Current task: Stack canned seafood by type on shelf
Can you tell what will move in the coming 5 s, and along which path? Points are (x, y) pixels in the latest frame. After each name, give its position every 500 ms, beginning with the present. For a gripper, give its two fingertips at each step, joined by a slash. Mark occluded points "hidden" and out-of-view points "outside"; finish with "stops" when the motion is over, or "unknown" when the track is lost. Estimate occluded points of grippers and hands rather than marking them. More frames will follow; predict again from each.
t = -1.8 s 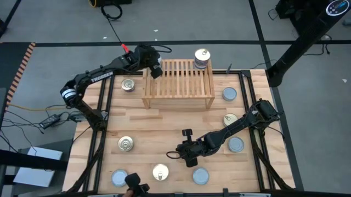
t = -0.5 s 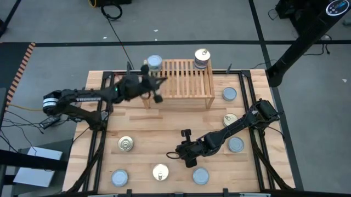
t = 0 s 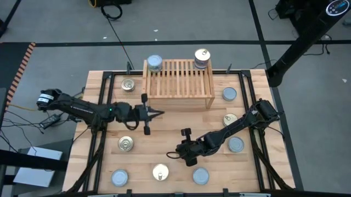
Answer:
robot's left gripper: (164, 112)/(164, 112) (164, 119)/(164, 119) (164, 120)/(164, 120) (164, 121)/(164, 121) (162, 129)/(162, 129) (160, 112)/(160, 112) (154, 82)/(154, 82) (156, 77)/(156, 77) (156, 72)/(156, 72) (157, 74)/(157, 74) (166, 94)/(166, 94)
robot's right gripper: (179, 147)/(179, 146) (184, 144)/(184, 144) (202, 146)/(202, 145) (220, 132)/(220, 132) (218, 136)/(218, 136) (210, 144)/(210, 144) stops

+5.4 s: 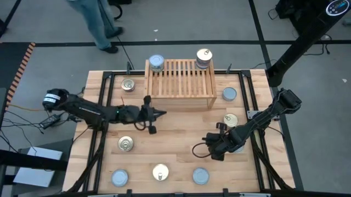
blue-labelled pull-tab can: (161, 172) (161, 172) (161, 172) (161, 172) (161, 172) (161, 172) (161, 172) (161, 172) (161, 169) (163, 163) (166, 157)
robot's left gripper: (166, 112)/(167, 113) (164, 124)/(164, 124) (164, 125)/(164, 125) (160, 146)/(160, 146) (160, 159)/(159, 162) (160, 157)/(159, 162) (159, 163)/(158, 165) (160, 164)/(160, 164) (161, 163)/(161, 163) (165, 151)/(165, 151) (167, 149)/(167, 149)
robot's right gripper: (213, 142)/(213, 141) (225, 128)/(225, 128) (230, 124)/(230, 124) (229, 125)/(229, 124) (221, 127)/(221, 127) (217, 129)/(217, 129) (217, 130)/(217, 130) (215, 130)/(215, 130) (206, 136)/(206, 136) stops

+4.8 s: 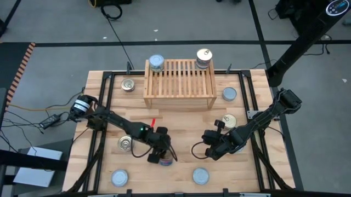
blue-labelled pull-tab can: (166, 159) (166, 155) (168, 151) (172, 148) (173, 148) (174, 148) (174, 148) (174, 148) (175, 143) (184, 116) (200, 77)
robot's left gripper: (166, 149)/(166, 149) (167, 147)/(167, 147) (166, 144)/(166, 144) (166, 140)/(166, 140) (165, 138)/(165, 138) stops
robot's right gripper: (206, 137)/(206, 136) (206, 137)/(206, 136) (206, 137)/(206, 136) (201, 139)/(201, 138) (187, 145)/(187, 140) (179, 149)/(178, 138) (177, 153)/(173, 140) (177, 152)/(174, 142) (177, 149)/(174, 141) (184, 118)/(184, 111) (201, 83)/(202, 77)

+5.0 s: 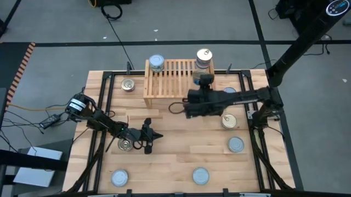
robot's left gripper: (163, 136)/(163, 136) (163, 136)/(163, 136) (163, 136)/(163, 136) (163, 136)/(163, 136) (163, 137)/(163, 137) (163, 137)/(163, 137) (163, 137)/(163, 137) (163, 137)/(163, 137) (163, 137)/(163, 137) (163, 137)/(163, 137) (168, 142)/(168, 142)
robot's right gripper: (201, 83)/(202, 77) (208, 84)/(208, 78) (206, 86)/(208, 77) (203, 87)/(204, 77) (202, 87)/(204, 77) (210, 82)/(211, 81) (204, 81)/(204, 81) (201, 80)/(201, 79) (201, 86)/(201, 86) (196, 116)/(196, 115) (202, 137)/(202, 137)

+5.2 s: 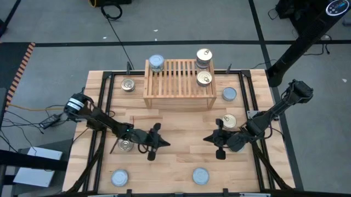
light blue can: (229, 94) (229, 94) (229, 94) (229, 94) hidden (229, 94) (231, 96) (233, 100) (235, 102) (235, 104) (236, 106)
robot's left gripper: (170, 145)/(170, 145) (163, 142)/(163, 142) stops
robot's right gripper: (204, 140)/(204, 140) (207, 145)/(207, 145) (221, 132)/(221, 132) (232, 106)/(232, 106) (229, 98)/(229, 98) (231, 95)/(231, 95) (234, 97)/(234, 97) (238, 103)/(238, 103) (239, 111)/(239, 111) (237, 115)/(237, 115) (226, 122)/(226, 122)

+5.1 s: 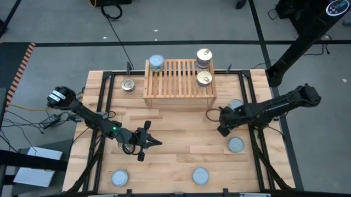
light blue can: (236, 106) (236, 106) hidden hidden hidden hidden (222, 119) hidden hidden (202, 131) (199, 133)
light blue can: (236, 144) (238, 151) stops
robot's right gripper: (227, 125)/(227, 125) (234, 141)/(234, 141) (236, 113)/(236, 113) (238, 105)/(238, 105) (235, 110)/(235, 110) (225, 120)/(225, 120) (214, 130)/(214, 130) (217, 123)/(217, 123) (216, 125)/(216, 124) (196, 139)/(196, 139) (211, 131)/(211, 131)

